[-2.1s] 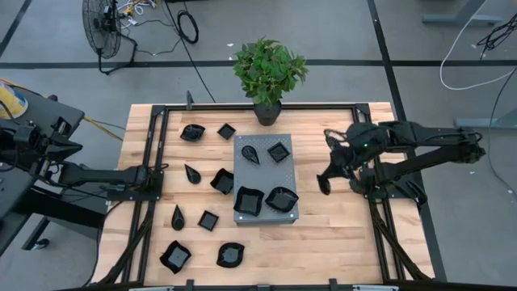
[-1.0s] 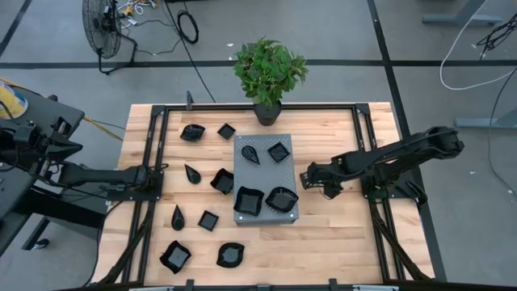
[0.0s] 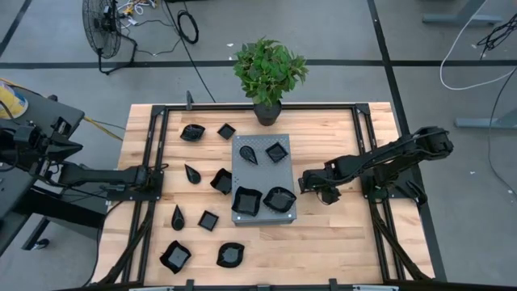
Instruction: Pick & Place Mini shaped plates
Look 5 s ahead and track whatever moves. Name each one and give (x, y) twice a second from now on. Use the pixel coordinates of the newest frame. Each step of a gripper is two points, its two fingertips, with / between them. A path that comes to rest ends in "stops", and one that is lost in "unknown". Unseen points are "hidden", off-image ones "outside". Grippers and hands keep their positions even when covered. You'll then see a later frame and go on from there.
robot's right gripper: (313, 184)/(313, 184) (315, 187)/(312, 188) (321, 184)/(314, 183) (321, 178)/(319, 169) (312, 163)/(313, 153) (323, 168)/(329, 163) (324, 175)/(331, 173) (319, 182)/(326, 180) (320, 185)/(327, 183) (317, 186)/(324, 184) (319, 185)/(321, 185)

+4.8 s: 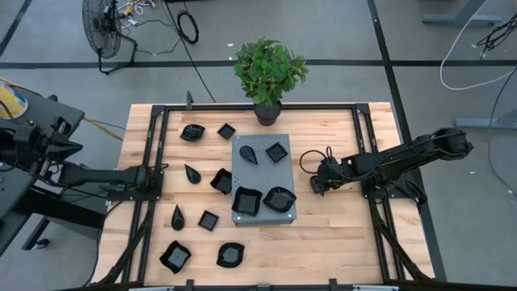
black teardrop mini plate: (317, 184) (317, 186) (319, 180) (321, 174) (308, 168) (286, 160) (262, 159) (250, 153) (250, 147) (246, 146) (241, 146)
robot's right gripper: (318, 186)/(322, 185) (320, 185)/(320, 185) (320, 185)/(320, 185) (326, 174)/(326, 174) (322, 160)/(322, 160) (289, 157)/(289, 157) (265, 157)/(265, 157) (254, 152)/(254, 152) (255, 147)/(255, 147) (252, 146)/(252, 146) (246, 142)/(246, 142)

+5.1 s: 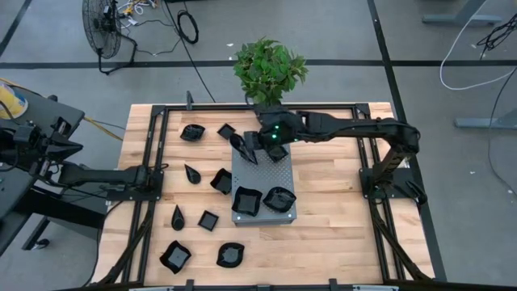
black teardrop mini plate: (240, 145) (243, 153) stops
robot's right gripper: (244, 143)/(244, 143) (249, 154)/(249, 154) (255, 150)/(255, 150) (253, 152)/(253, 152) (252, 150)/(253, 150) (251, 149)/(253, 149) (251, 149)/(257, 148) (253, 162)/(256, 157) (264, 162)/(264, 162) (289, 162)/(289, 162) (309, 169)/(309, 169)

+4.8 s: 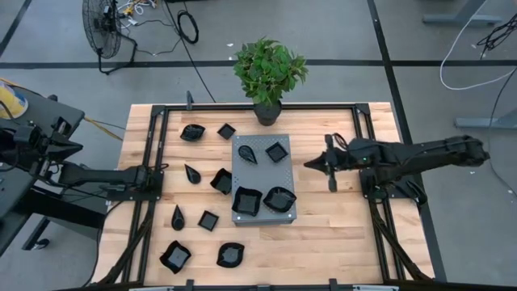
robot's right gripper: (304, 165)/(304, 164) (310, 173)/(310, 173) (316, 175)/(316, 175) (320, 175)/(320, 175) (324, 172)/(323, 171) (323, 171)/(323, 171) (326, 168)/(326, 168) (343, 160)/(343, 160) (373, 148)/(373, 147) (393, 151)/(393, 150) (416, 149)/(416, 149)

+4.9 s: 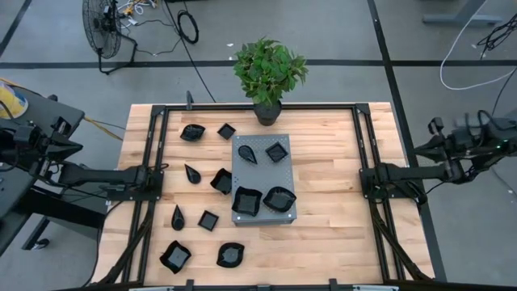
robot's left gripper: (83, 147)/(83, 148) (83, 147)/(83, 148) (83, 147)/(83, 148) (83, 147)/(83, 148) (83, 147)/(83, 148) (77, 140)/(76, 141) (71, 132)/(70, 134) (114, 133)/(114, 135) (152, 128)/(153, 130) (171, 123)/(172, 124) (182, 116)/(182, 117)
robot's right gripper: (410, 152)/(410, 151) (438, 145)/(438, 144) (442, 144)/(442, 143) stops

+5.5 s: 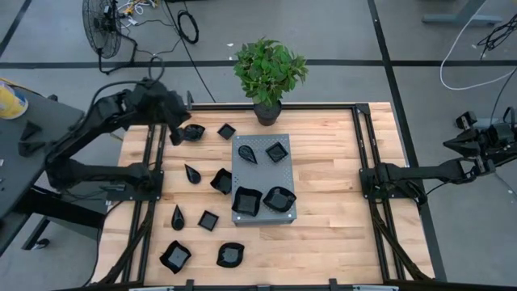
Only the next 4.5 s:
robot's left gripper: (190, 115)/(191, 117) (191, 113)/(197, 121) (186, 123)/(192, 132) (188, 138)/(192, 148) (193, 142)/(194, 153) (196, 140)/(196, 151) stops

